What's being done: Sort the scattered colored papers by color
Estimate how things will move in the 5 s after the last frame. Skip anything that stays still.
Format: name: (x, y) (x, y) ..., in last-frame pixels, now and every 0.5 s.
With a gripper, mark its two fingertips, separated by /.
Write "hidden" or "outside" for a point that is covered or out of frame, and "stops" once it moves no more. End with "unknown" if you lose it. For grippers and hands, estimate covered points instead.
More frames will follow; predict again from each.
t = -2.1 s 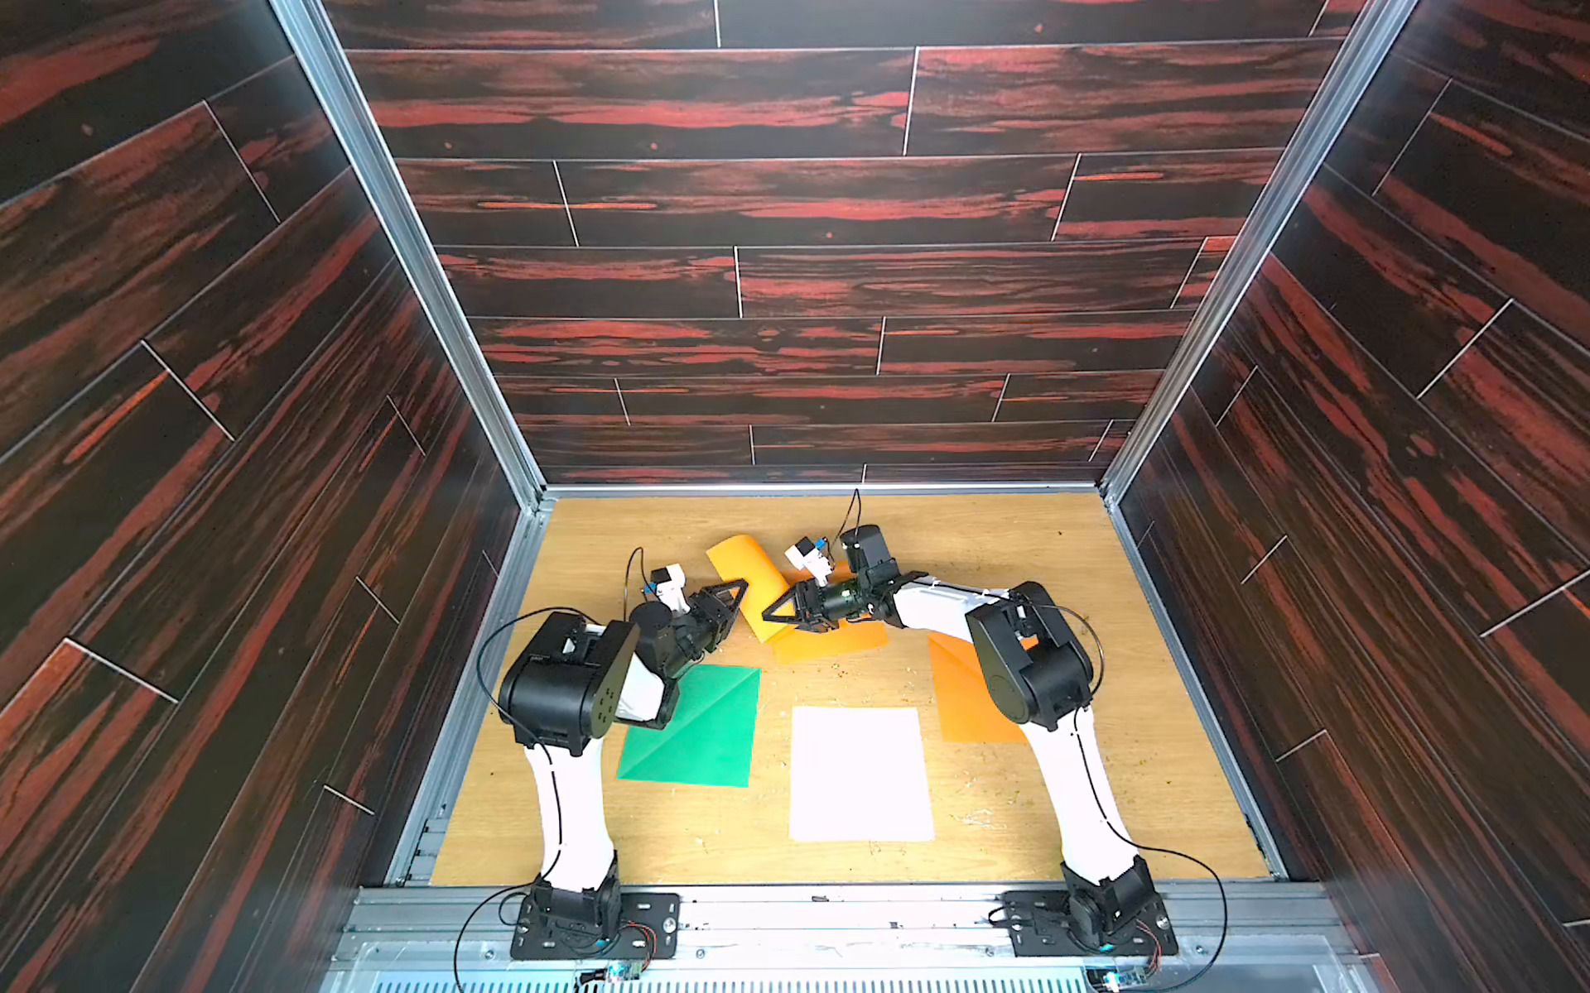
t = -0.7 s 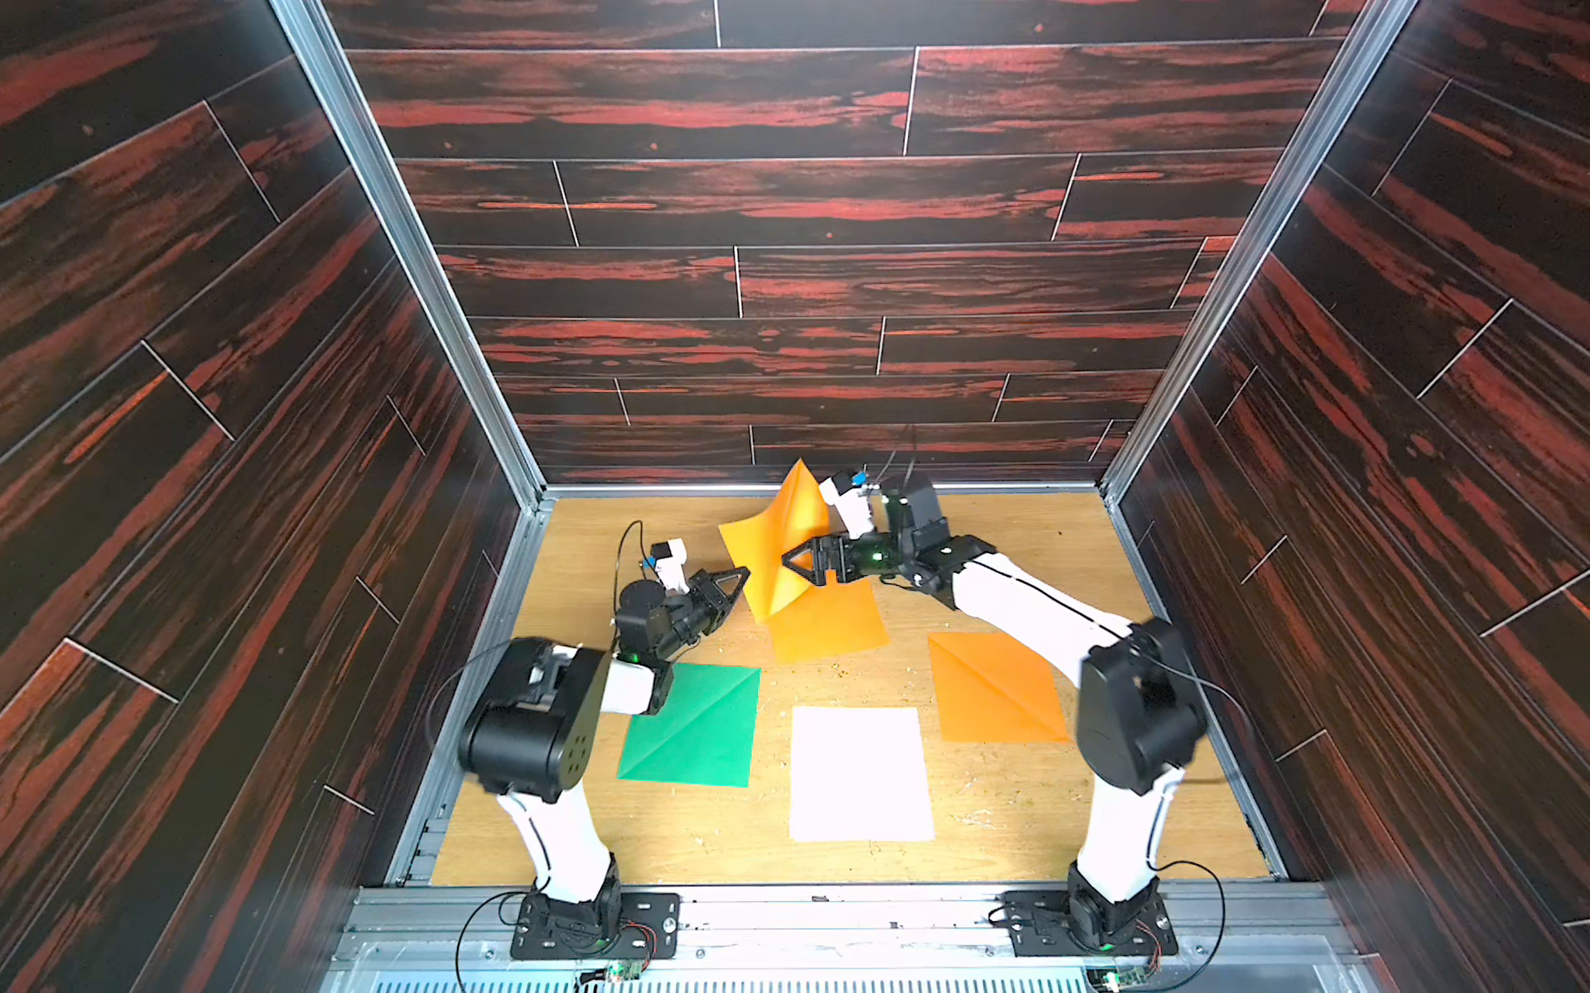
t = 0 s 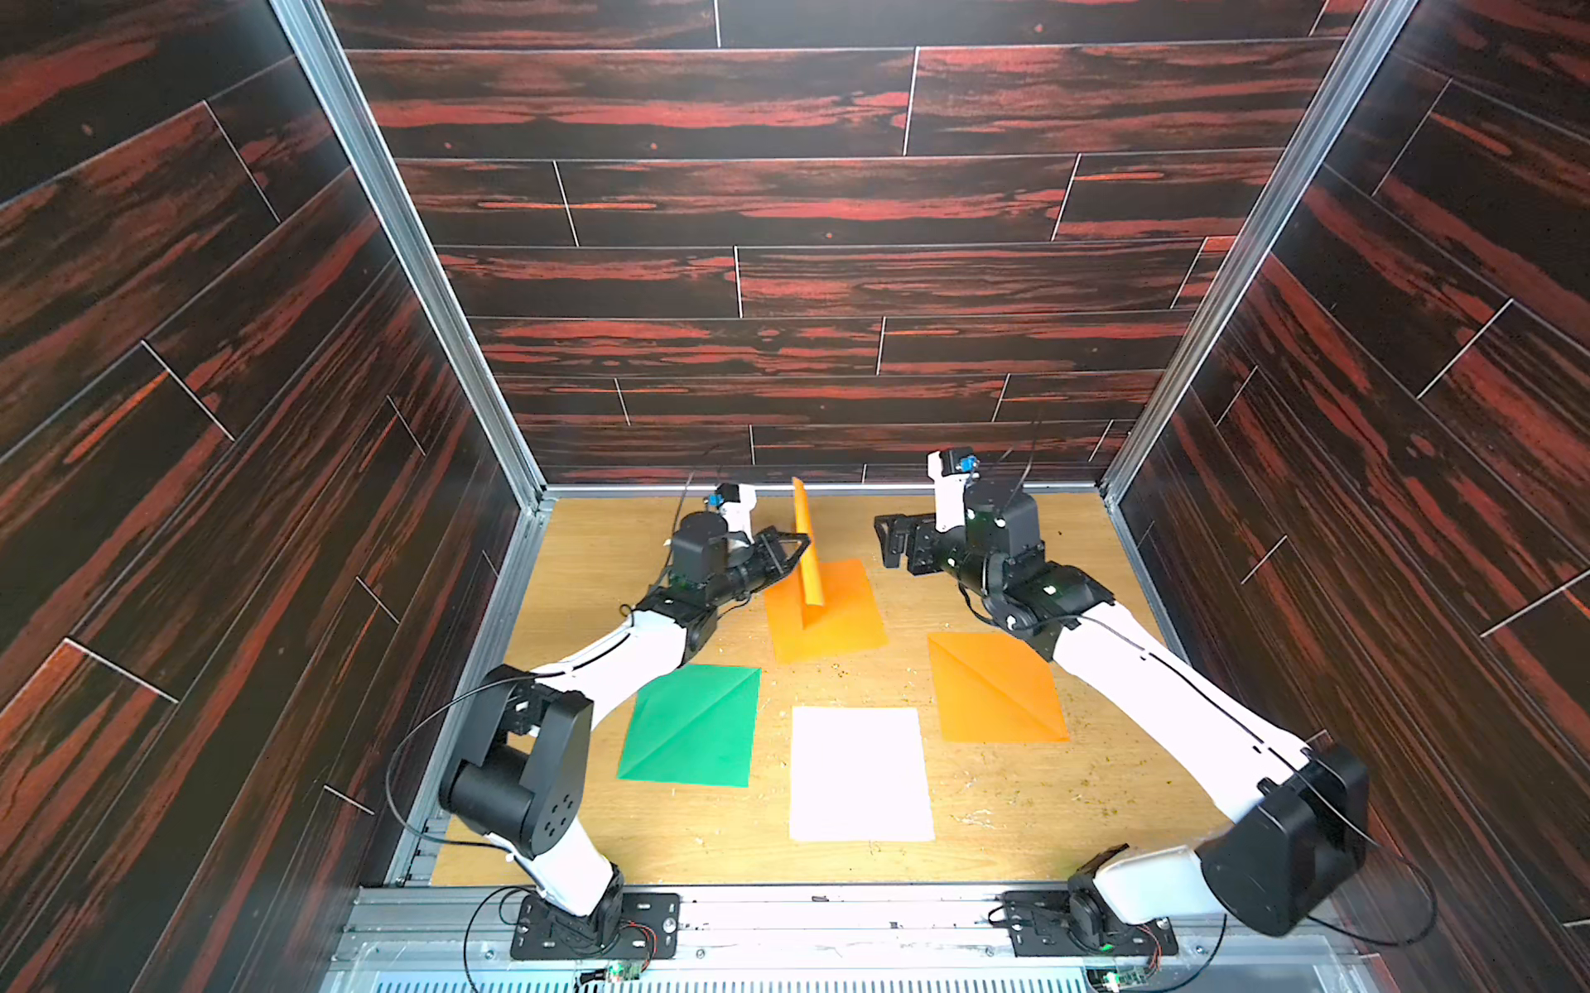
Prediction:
orange paper sheet: (807, 549) (902, 598) (985, 599) (1001, 659) (997, 670) (992, 679) stops
robot's left gripper: (810, 540)/(810, 540) (897, 559)/(897, 559) (996, 567)/(996, 567) (952, 648)/(952, 648) (950, 665)/(950, 664) (943, 674)/(943, 674) (940, 681)/(951, 673) (937, 689)/(952, 683) (924, 673)/(943, 670) (818, 645)/(835, 638) (773, 609)/(786, 598)
robot's right gripper: (877, 521)/(937, 513) (982, 483)/(1054, 486) (997, 490)/(1071, 495) (965, 498)/(1034, 500) (954, 503)/(1021, 504) (949, 507)/(1015, 507) (947, 507)/(1012, 508) (941, 513)/(1004, 512) (929, 518)/(991, 517) (903, 525)/(957, 526) (849, 565)/(885, 563)

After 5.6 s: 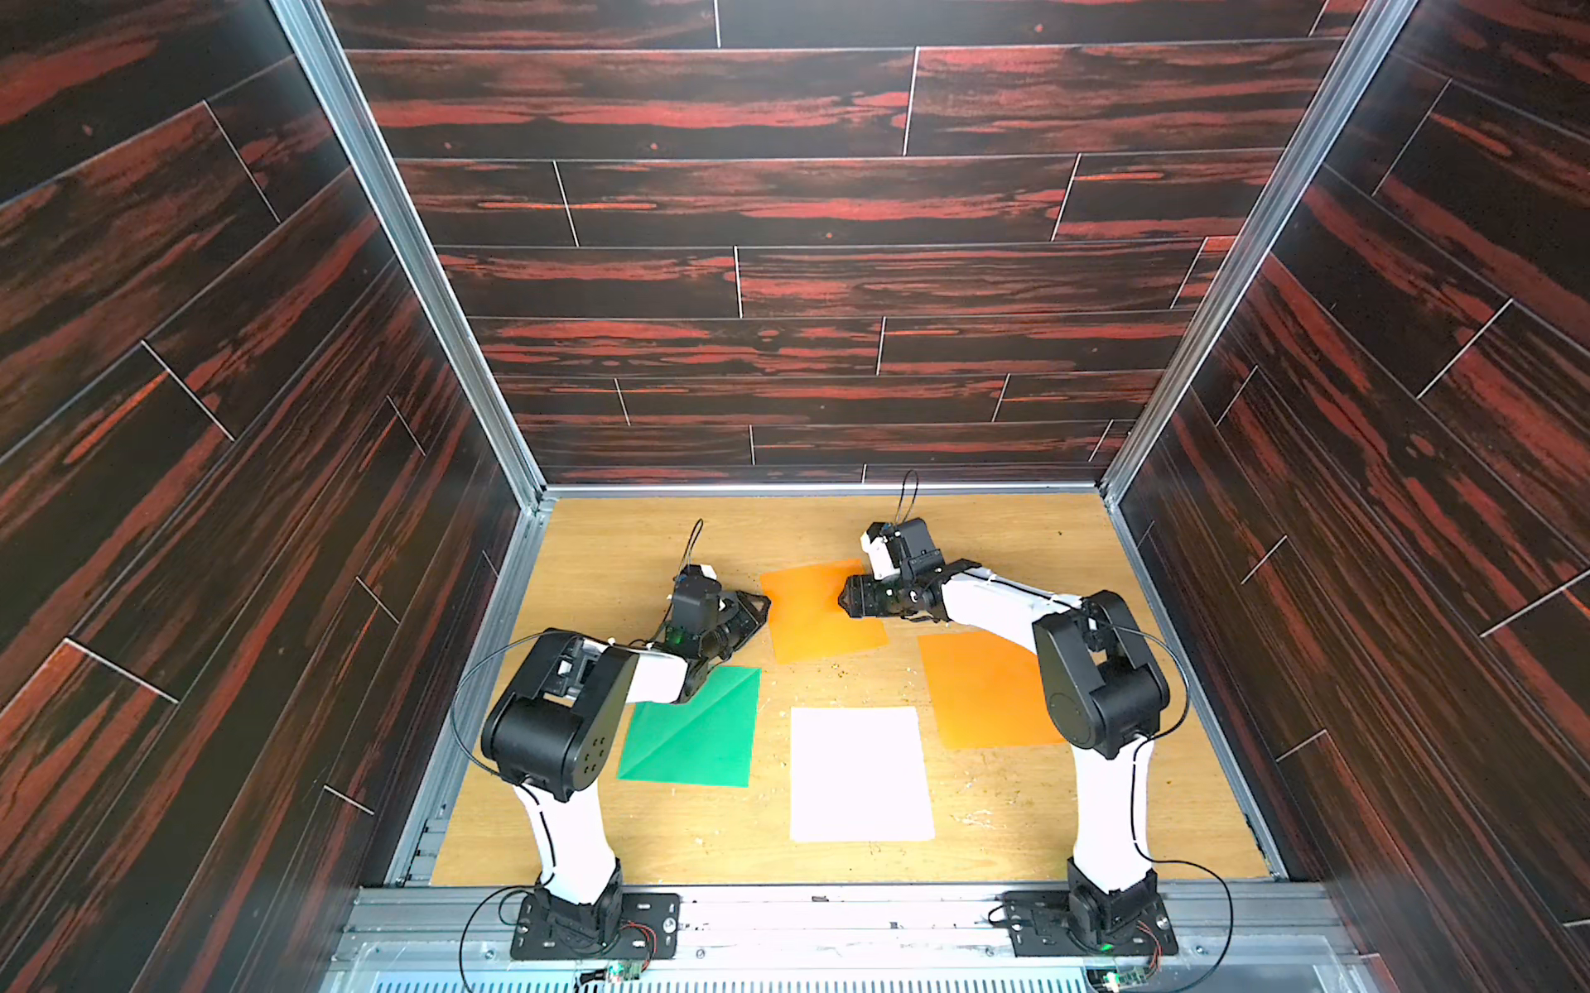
orange paper sheet: (822, 608) (818, 608) (815, 608) (822, 586) (827, 581) (825, 586) (825, 588) (820, 588) (807, 594) (784, 604) (769, 609)
robot's left gripper: (757, 612)/(768, 601) (759, 614)/(771, 603) (765, 617)/(778, 607) (785, 607)/(796, 597) (794, 602)/(802, 589) (798, 594)/(803, 580) (795, 605)/(799, 592) (792, 606)/(797, 593) (786, 616)/(791, 603) (779, 602)/(788, 590) (715, 614)/(729, 600)
robot's right gripper: (841, 600)/(873, 599) (839, 608)/(873, 608) (838, 607)/(871, 606) (835, 606)/(868, 605) (831, 606)/(864, 604) (818, 611)/(850, 611) stops

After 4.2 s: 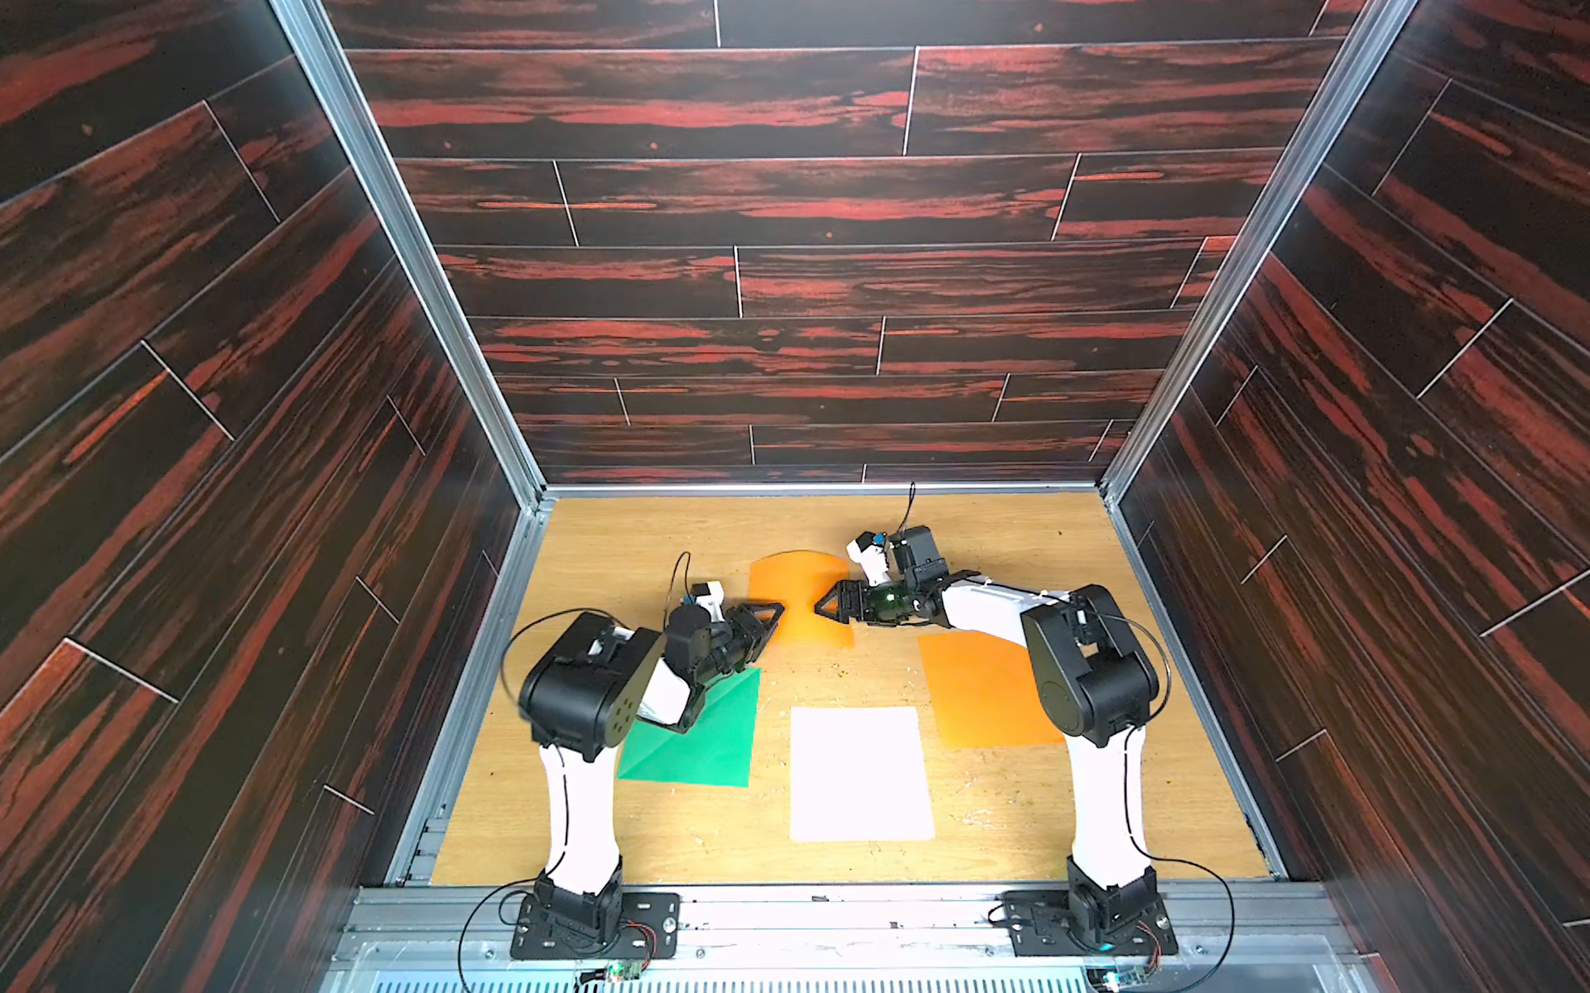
orange paper sheet: (800, 598) (773, 608) (767, 610) (765, 611) (765, 611) (766, 610) (769, 606) (773, 603) (777, 605) (780, 616) (792, 624)
robot's left gripper: (777, 622)/(783, 608) (768, 609)/(779, 597) (714, 614)/(729, 600) (701, 622)/(716, 608) (701, 629)/(714, 615) (703, 637)/(716, 622) (715, 627)/(726, 612) (726, 619)/(735, 604) (729, 605)/(737, 591) (729, 615)/(738, 600) (739, 622)/(752, 609)
robot's right gripper: (817, 608)/(849, 611) (817, 609)/(848, 612) (801, 606)/(831, 601) (818, 594)/(828, 591) stops

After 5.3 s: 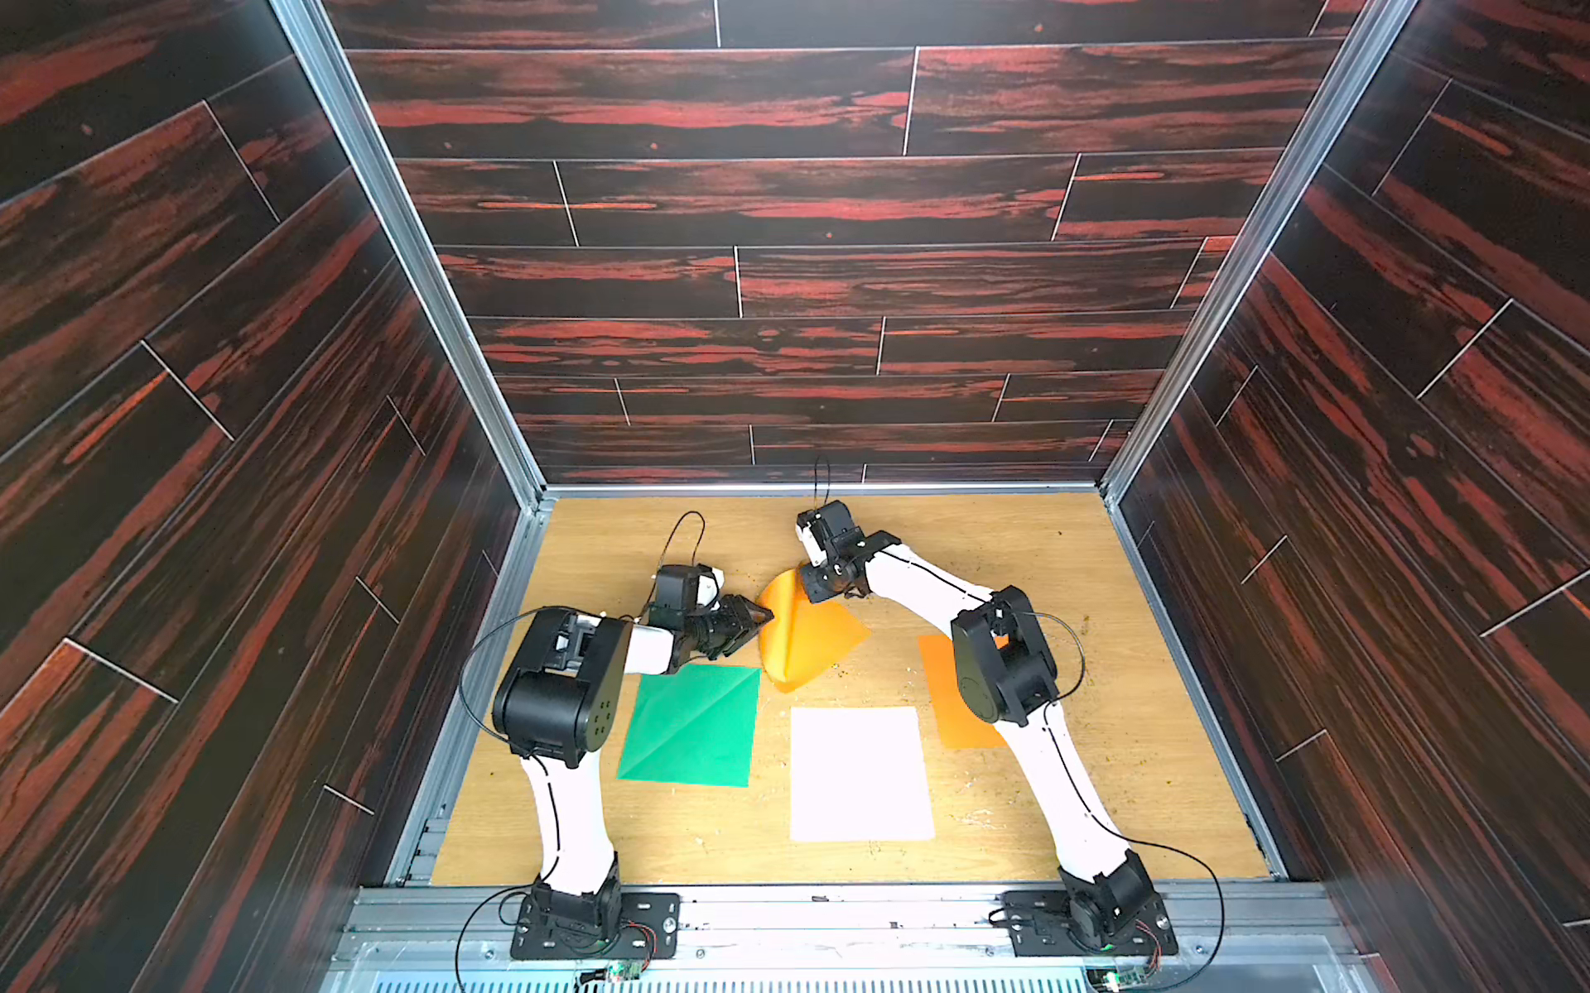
orange paper sheet: (805, 626) (806, 626) (805, 629) (803, 620) (800, 607) (796, 598) (792, 593) stops
robot's left gripper: (757, 628)/(771, 615) (764, 615)/(771, 606) (764, 614)/(769, 608) (765, 602)/(767, 599) (765, 589)/(766, 583) (758, 585)/(759, 580) (758, 582)/(759, 576) (760, 581)/(760, 576) (761, 571)/(762, 566) (763, 587)/(764, 582) (757, 603)/(762, 585)
robot's right gripper: (814, 587)/(823, 583) (814, 587)/(823, 583) (814, 587)/(824, 583) (858, 602)/(875, 599) (849, 646)/(859, 656) (830, 629)/(834, 642) (820, 632)/(822, 648) (812, 631)/(812, 647) (809, 631)/(807, 648) (798, 621)/(798, 622) (802, 616)/(802, 616)

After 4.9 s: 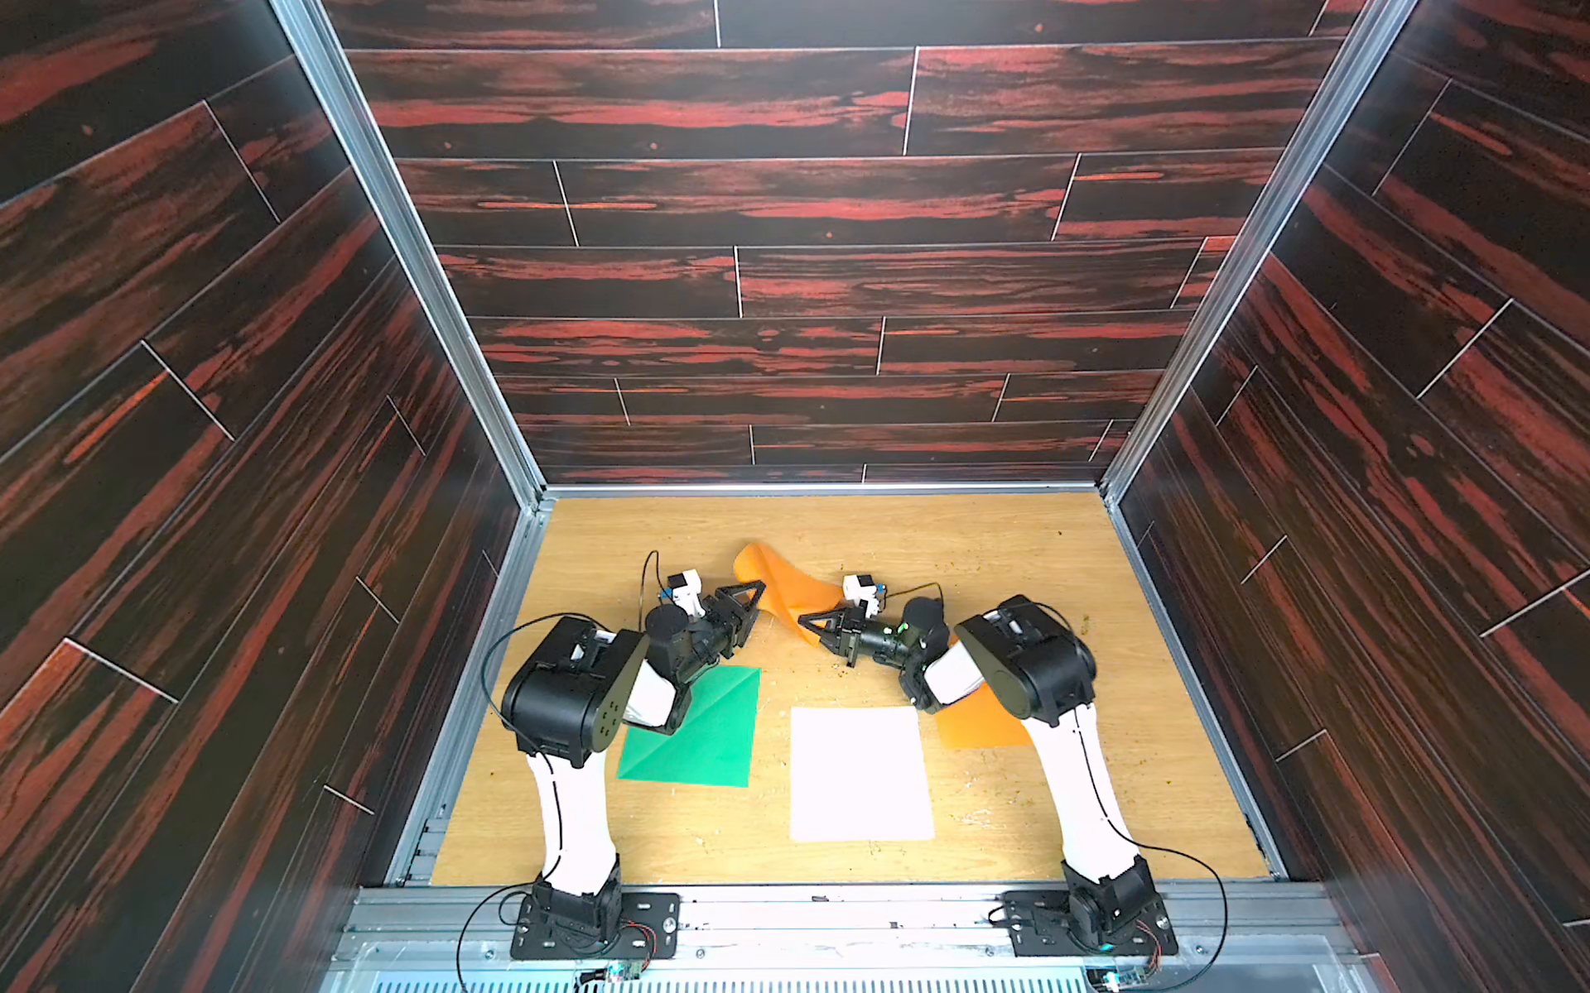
orange paper sheet: (788, 591) (810, 546) (902, 608) (951, 641) (975, 643) (980, 648) (965, 638) (917, 587) (874, 550) (846, 567) (818, 585)
robot's left gripper: (759, 602)/(762, 585) (731, 602)/(748, 584) (731, 614)/(751, 596) (742, 607)/(760, 589) (737, 606)/(753, 589) (738, 610)/(754, 592) (741, 608)/(756, 591) (768, 592)/(773, 575) (781, 567)/(783, 552) stops
robot's right gripper: (800, 620)/(800, 620) (833, 577)/(834, 577) (925, 640)/(926, 640) (982, 677)/(984, 677) (1001, 674)/(1002, 674) (998, 681)/(999, 680) (1006, 696)/(1007, 696) (952, 618)/(954, 618) (875, 588)/(876, 588) (845, 600)/(845, 600) (829, 591)/(830, 591)

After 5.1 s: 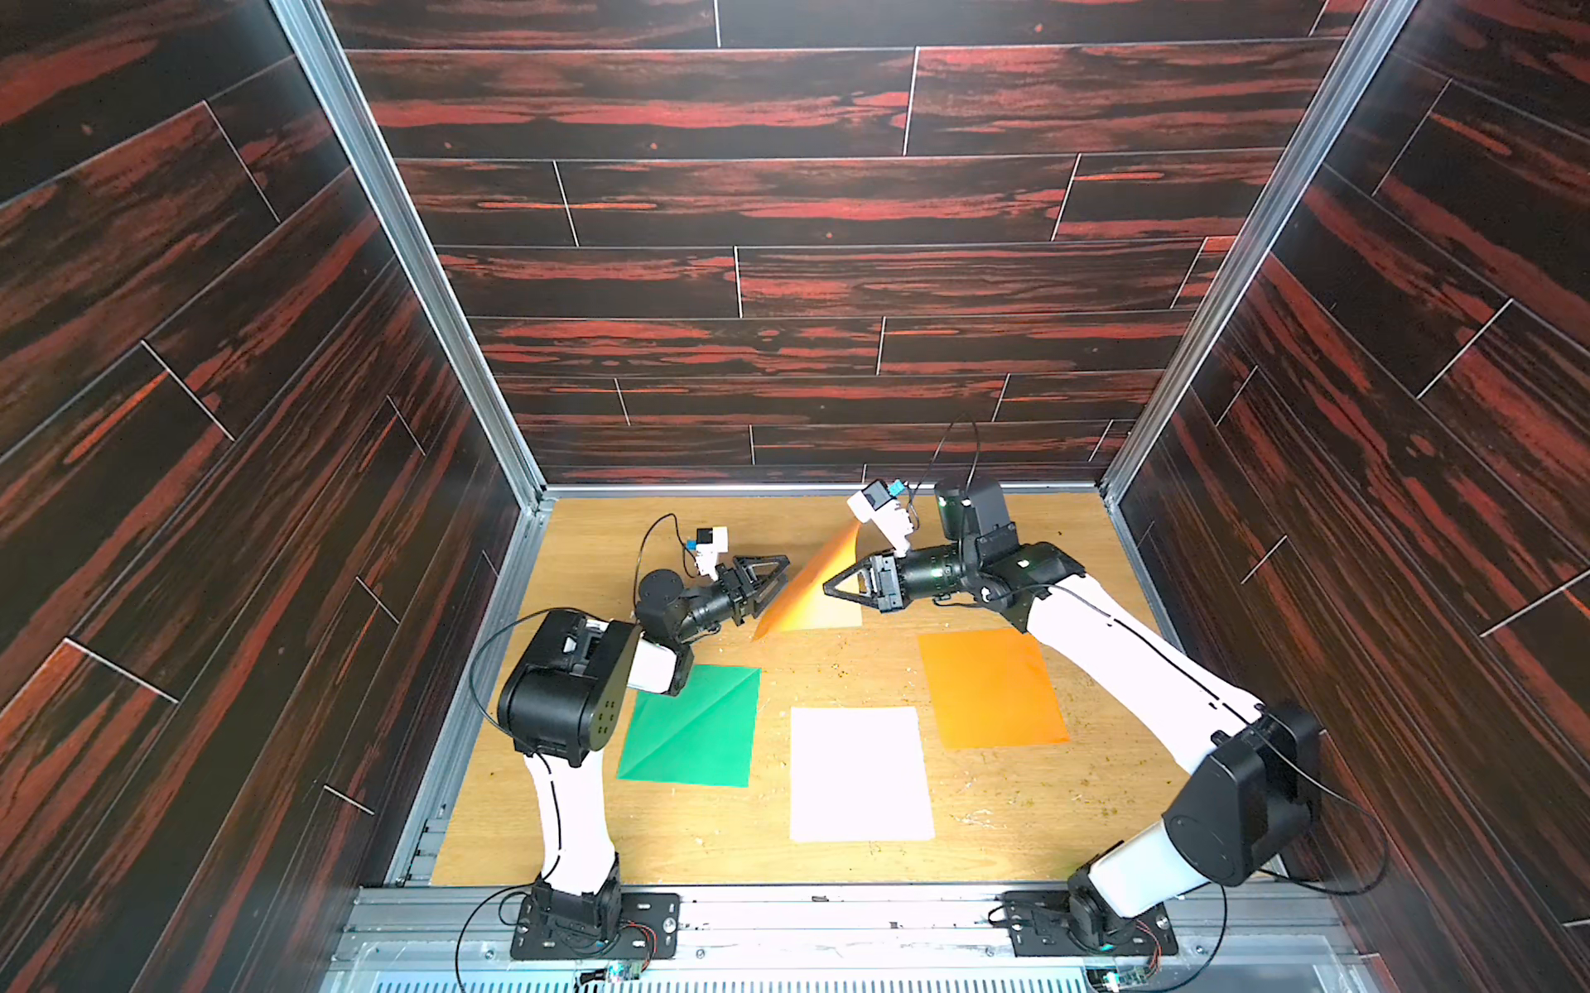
orange paper sheet: (812, 588) (805, 588) (808, 593) (807, 585) (800, 572) (803, 578) (806, 578) (793, 576) (856, 564) (947, 559) (1019, 564)
robot's left gripper: (785, 575)/(786, 560) (783, 561)/(783, 546) (781, 572)/(781, 558) (777, 583)/(778, 573) (775, 582)/(776, 576) (775, 581)/(776, 578) (776, 581)/(776, 580) (781, 581)/(781, 581) (869, 545)/(869, 545) (981, 582)/(981, 582) (1032, 547)/(1033, 547)
robot's right gripper: (825, 589)/(825, 588) (816, 610)/(817, 610) (835, 616)/(835, 616) (845, 599)/(846, 599) (843, 604)/(843, 604) (849, 600)/(850, 600) (854, 598)/(855, 597) (862, 562)/(915, 547) (974, 555)/(1044, 557) (1065, 561)/(1139, 578) (1038, 572)/(1111, 588)

